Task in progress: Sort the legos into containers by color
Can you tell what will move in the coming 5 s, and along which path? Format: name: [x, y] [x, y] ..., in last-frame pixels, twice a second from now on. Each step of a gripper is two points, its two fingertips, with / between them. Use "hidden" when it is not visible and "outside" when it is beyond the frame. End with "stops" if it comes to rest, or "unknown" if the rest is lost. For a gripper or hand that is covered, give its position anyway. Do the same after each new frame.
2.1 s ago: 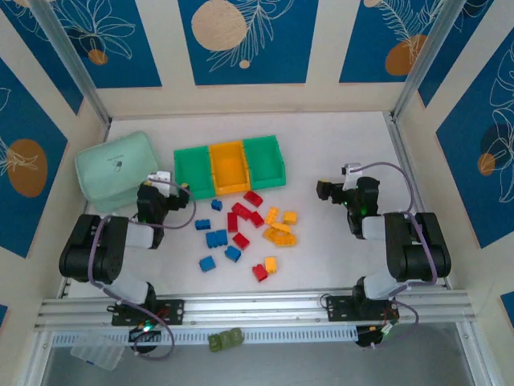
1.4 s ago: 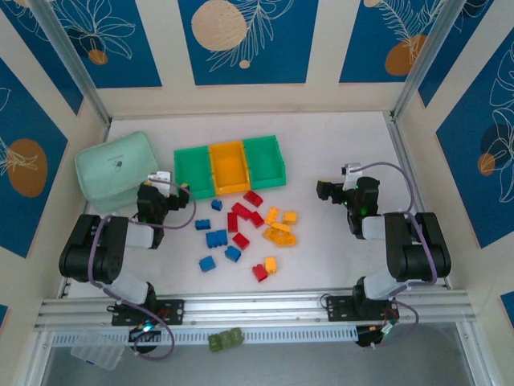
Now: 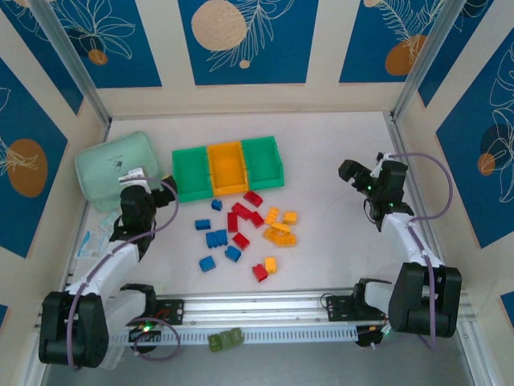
blue lego brick: [202, 224] [202, 224] [202, 224] hidden hidden hidden hidden hidden hidden [200, 182] hidden
robot's left gripper: [138, 186]/[165, 177] [151, 201]/[176, 190] [169, 226]/[194, 218] [185, 230]/[211, 229] [190, 222]/[213, 222] [194, 221]/[211, 221] [194, 221]/[207, 221] [184, 185]/[197, 184] [182, 168]/[195, 167] [182, 166]/[198, 164] [189, 181]/[206, 180]
robot's right gripper: [346, 166]/[368, 178] [315, 182]/[338, 190] [276, 206]/[301, 205] [249, 223]/[274, 216] [246, 220]/[271, 212] [246, 219]/[272, 212] [246, 219]/[272, 212] [244, 203]/[270, 199] [243, 197]/[269, 193] [245, 196]/[271, 193] [249, 205]/[274, 200]

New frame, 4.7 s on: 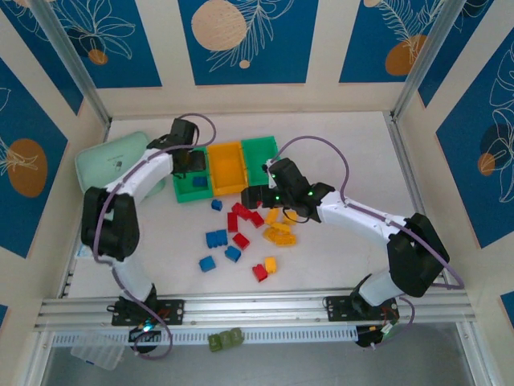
small blue lego brick: [216, 205] hidden hidden hidden hidden hidden hidden [194, 166] stops
robot's left gripper: [182, 166]/[198, 164] [197, 197]/[215, 198] [205, 208]/[224, 210] [210, 203]/[225, 205] [214, 204]/[222, 205] [202, 197]/[210, 198] [187, 165]/[195, 165] [185, 161]/[197, 159] [185, 163]/[200, 161] [190, 201]/[207, 199] [198, 233]/[216, 233]
robot's right gripper: [247, 197]/[273, 193] [246, 219]/[270, 210] [240, 223]/[261, 211] [239, 222]/[260, 209] [240, 222]/[261, 209] [235, 221]/[256, 208] [230, 207]/[253, 196] [236, 202]/[259, 193] [238, 202]/[261, 195] [240, 221]/[263, 213] [236, 234]/[260, 225]

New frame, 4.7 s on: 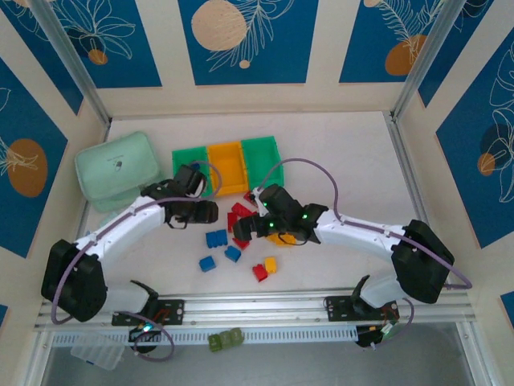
blue lego brick: [211, 240] hidden hidden hidden hidden hidden hidden hidden [188, 174] hidden [188, 174]
robot's left gripper: [195, 215]/[213, 215] [199, 240]/[216, 240] [204, 245]/[221, 245] [203, 243]/[216, 243] [200, 237]/[209, 238] [191, 206]/[199, 206] [185, 173]/[193, 172] [185, 171]/[197, 170] [182, 174]/[197, 173] [202, 207]/[218, 207] [214, 223]/[230, 224]
robot's right gripper: [238, 230]/[261, 221] [236, 234]/[260, 225] [237, 233]/[261, 225] [237, 231]/[262, 224] [238, 230]/[263, 222] [236, 216]/[260, 209] [237, 206]/[261, 199] [240, 202]/[264, 197] [243, 204]/[267, 197] [247, 218]/[271, 212] [249, 223]/[273, 217]

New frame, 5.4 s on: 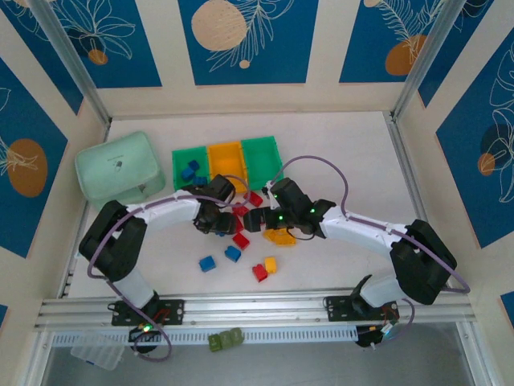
blue lego brick: [221, 228] [221, 228] hidden hidden hidden [189, 185] stops
robot's left gripper: [215, 229]/[230, 230] [215, 228]/[224, 229] [209, 220]/[217, 221] [191, 179]/[200, 179] [187, 170]/[196, 170] [183, 171]/[196, 171] [180, 183]/[195, 182] [181, 226]/[197, 225] [189, 258]/[208, 254] [199, 263]/[217, 259] [202, 263]/[213, 260]
robot's right gripper: [248, 221]/[272, 216] [248, 221]/[272, 216] [247, 219]/[270, 214] [237, 207]/[261, 201] [239, 202]/[263, 197] [240, 201]/[263, 196] [242, 206]/[265, 199] [238, 231]/[260, 221] [235, 244]/[257, 232] stops

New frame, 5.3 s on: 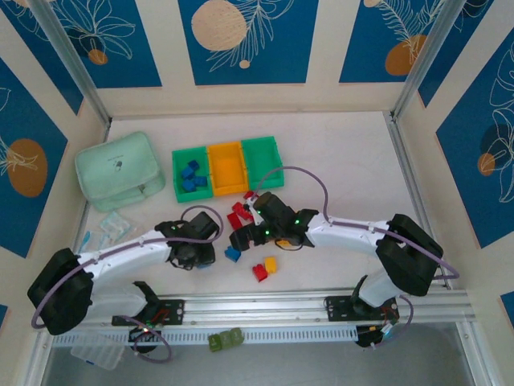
blue lego brick: [204, 260] hidden hidden [201, 170] stops
robot's left gripper: [197, 260]/[209, 258] [191, 196]/[203, 194] [188, 167]/[199, 166] [184, 161]/[200, 160] [179, 170]/[198, 168] [203, 216]/[222, 218] [218, 242]/[236, 247] [223, 252]/[239, 257] [226, 253]/[237, 257] [216, 228]/[227, 231] [191, 178]/[202, 179]
robot's right gripper: [235, 239]/[258, 229] [239, 212]/[262, 205] [245, 198]/[268, 194] [247, 195]/[271, 191] [250, 201]/[273, 196] [248, 227]/[271, 222] [250, 237]/[274, 233] [257, 229]/[280, 227] [258, 228]/[281, 227] [251, 229]/[273, 223] [245, 205]/[268, 201]

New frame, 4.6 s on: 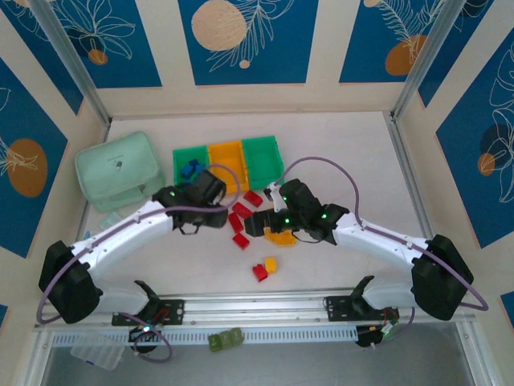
robot's left gripper: [209, 214]/[221, 217] [190, 175]/[201, 174] [185, 163]/[201, 163] [185, 173]/[204, 171] [201, 206]/[221, 203] [222, 232]/[243, 230] [230, 245]/[250, 243] [233, 244]/[248, 243] [234, 240]/[248, 239] [237, 228]/[255, 229] [237, 225]/[252, 227]
robot's right gripper: [247, 224]/[269, 218] [246, 201]/[269, 198] [247, 194]/[269, 191] [246, 203]/[268, 200] [249, 223]/[272, 219] [261, 236]/[285, 231] [268, 232]/[292, 229] [273, 230]/[297, 229] [274, 229]/[297, 228] stops

